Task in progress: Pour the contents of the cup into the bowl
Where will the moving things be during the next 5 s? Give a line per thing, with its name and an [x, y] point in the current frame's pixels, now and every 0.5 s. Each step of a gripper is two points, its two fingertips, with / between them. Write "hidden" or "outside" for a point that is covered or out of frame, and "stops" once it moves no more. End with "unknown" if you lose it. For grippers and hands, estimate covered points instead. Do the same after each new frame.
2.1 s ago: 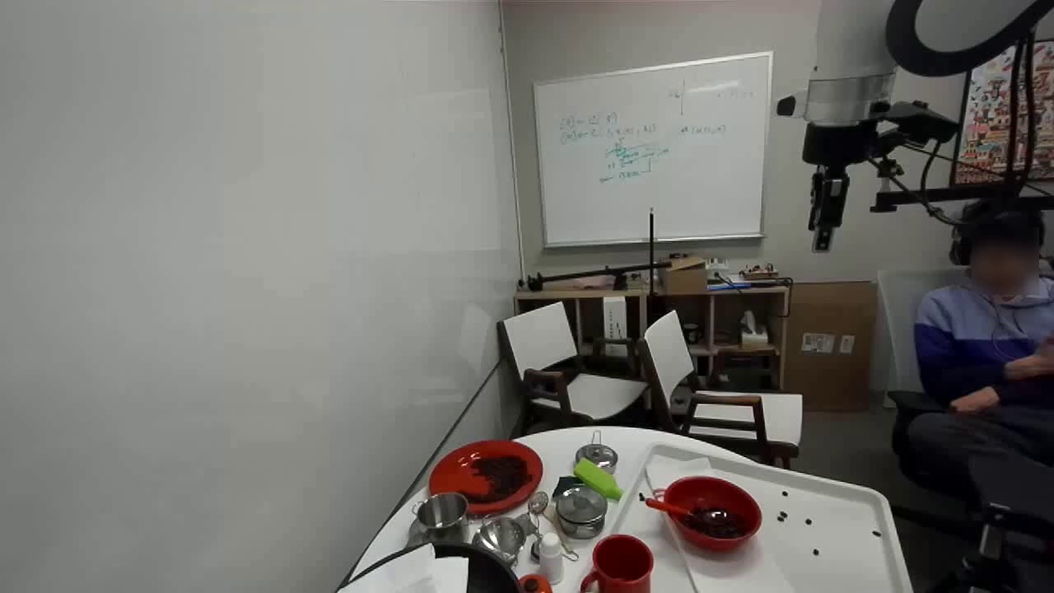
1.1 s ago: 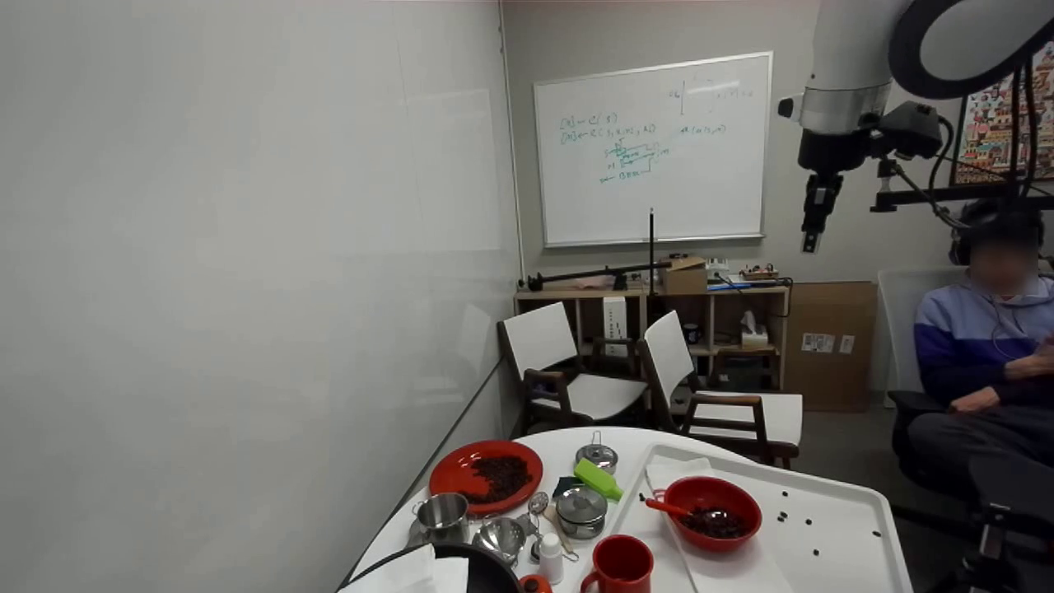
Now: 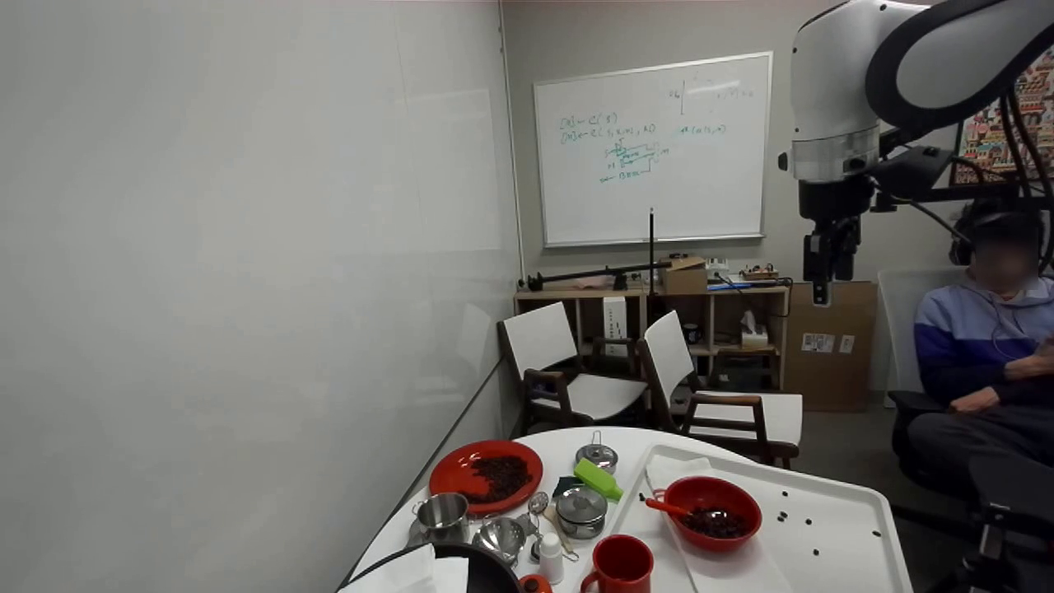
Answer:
gripper: [841, 278]/[820, 304] [847, 278]/[816, 304] [872, 343]/[819, 377] [897, 412]/[838, 454] [896, 458]/[841, 502] [836, 473]/[780, 514] [827, 467]/[770, 508] [800, 535]/[750, 584] [794, 567]/outside [814, 590]/outside outside

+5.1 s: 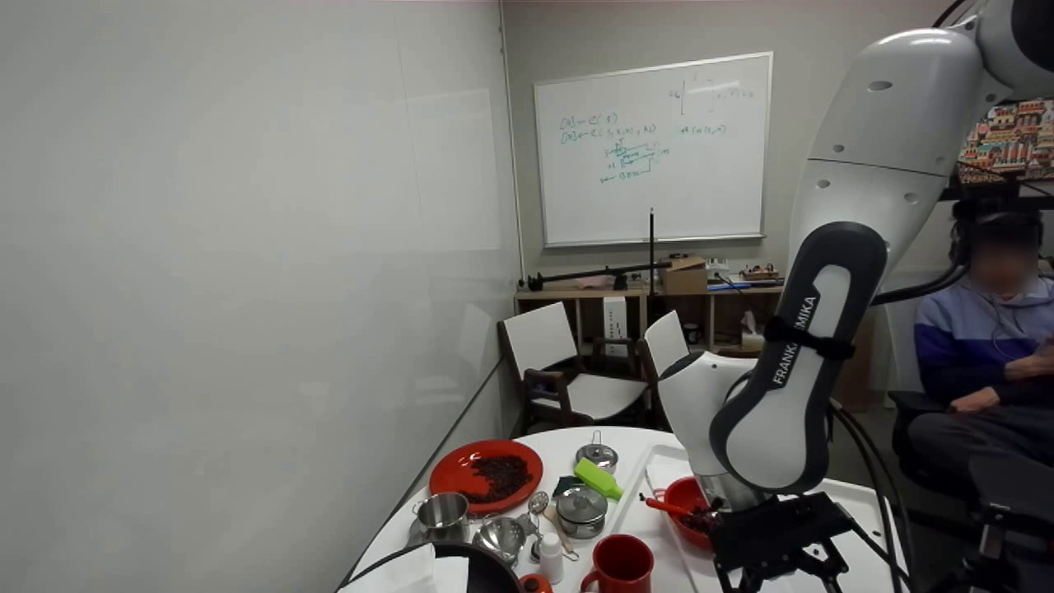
clear plastic measuring cup: hidden hidden hidden hidden hidden hidden [799, 591] [783, 561] [776, 518] [773, 500] [762, 472]
gripper: outside outside outside outside outside outside [787, 586]/outside [762, 516]/[747, 527] [765, 470]/[749, 478] [772, 456]/[756, 462] [774, 439]/[758, 443]

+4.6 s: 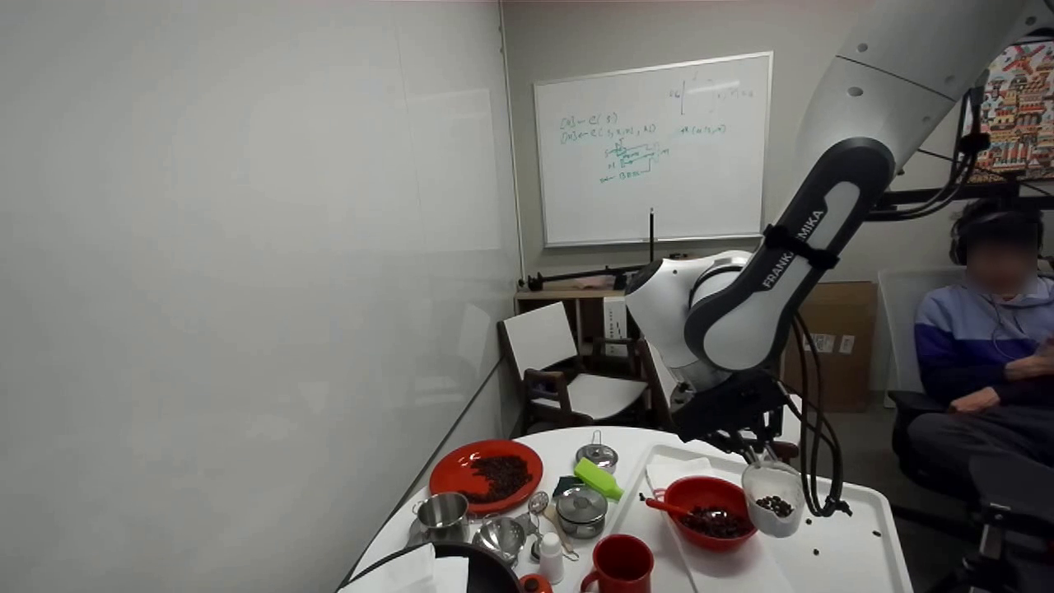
clear plastic measuring cup: [772, 497] [760, 466] [748, 435] [736, 405] [737, 406] [738, 407] [734, 390] [733, 377] [742, 374] [743, 377] [754, 418]
gripper: [772, 456]/[756, 462] [773, 429]/[757, 433] [754, 382]/[739, 385] [738, 375]/[723, 377] [735, 395]/[719, 399] [734, 385]/[719, 389] [738, 360]/[724, 362] [737, 344]/[722, 346] [747, 337]/[732, 337] [747, 341]/[733, 342] [754, 383]/[739, 384]

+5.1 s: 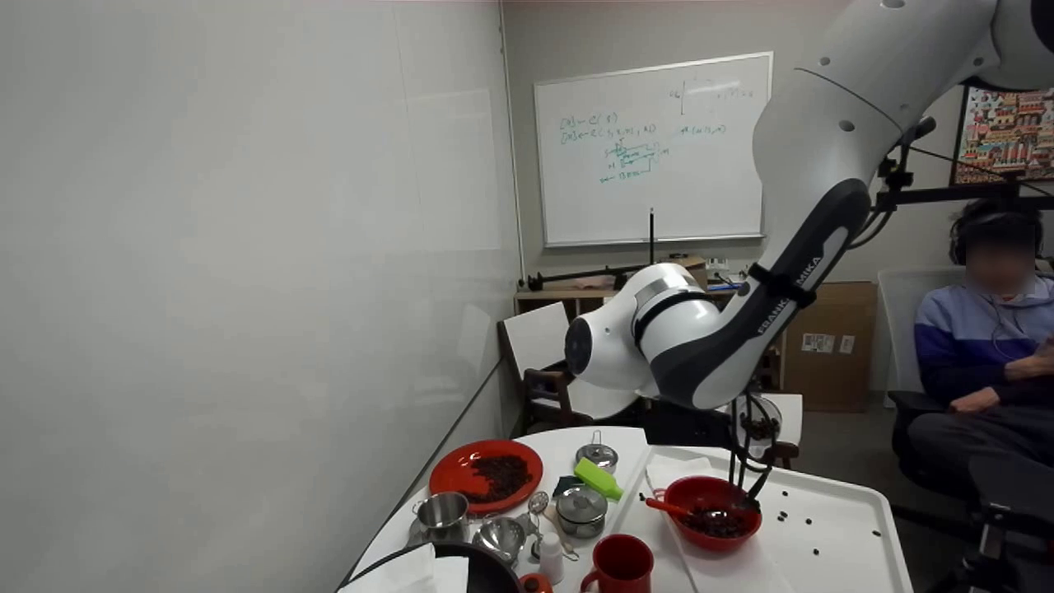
clear plastic measuring cup: [756, 423] [752, 421] [744, 418] [739, 410] [738, 404] [738, 400] [733, 392] [725, 381] [724, 381] [723, 382] [725, 392]
gripper: [755, 387]/[740, 388] [751, 392]/[737, 392] [742, 389]/[729, 388] [738, 382]/[725, 379] [739, 376]/[726, 372] [739, 371]/[726, 366] [739, 367]/[726, 362] [732, 355]/[720, 349] [732, 356]/[720, 350] [730, 351]/[717, 346] [732, 367]/[719, 362]

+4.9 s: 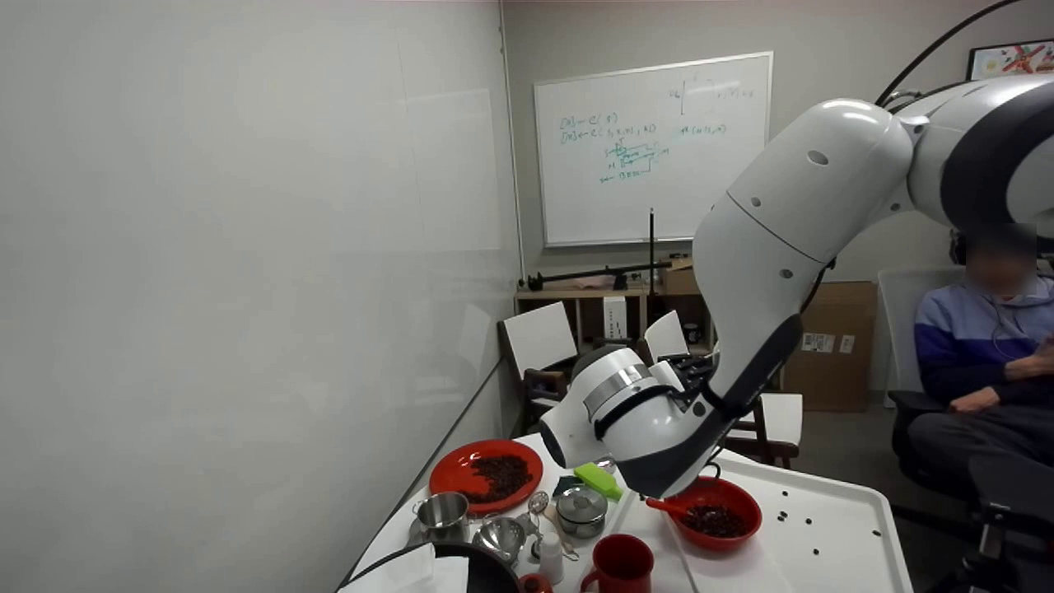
clear plastic measuring cup: [723, 385] [729, 411] [715, 425] [706, 441] [698, 456] [703, 493] [736, 532] [769, 553] [801, 572] [824, 587] [809, 590]
gripper: [730, 360]/[717, 355] [731, 381]/[718, 378] [710, 393]/[698, 395] [692, 398]/[680, 403] [679, 417]/[667, 426] [678, 453]/[668, 464] [699, 492]/[692, 507] [754, 498]/[750, 517] [787, 516]/[780, 534] [783, 546]/[773, 562] [769, 556]/[758, 571]

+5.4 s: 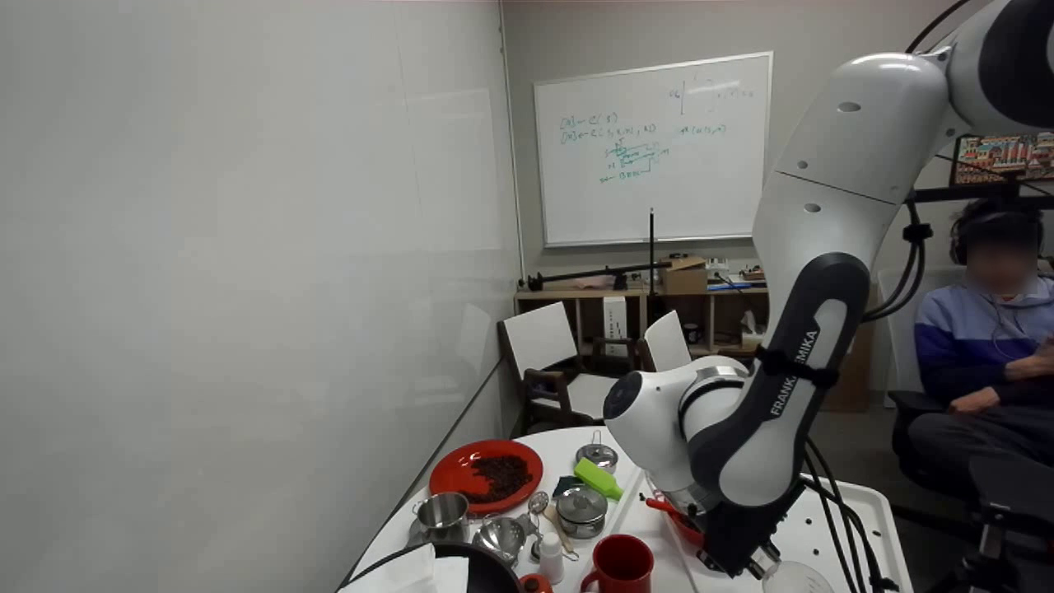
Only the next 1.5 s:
clear plastic measuring cup: [797, 591] [788, 591] [778, 591] [771, 591]
gripper: [770, 557]/[759, 571] [760, 565]/[747, 578] [754, 575]/[742, 587] [754, 571]/outside

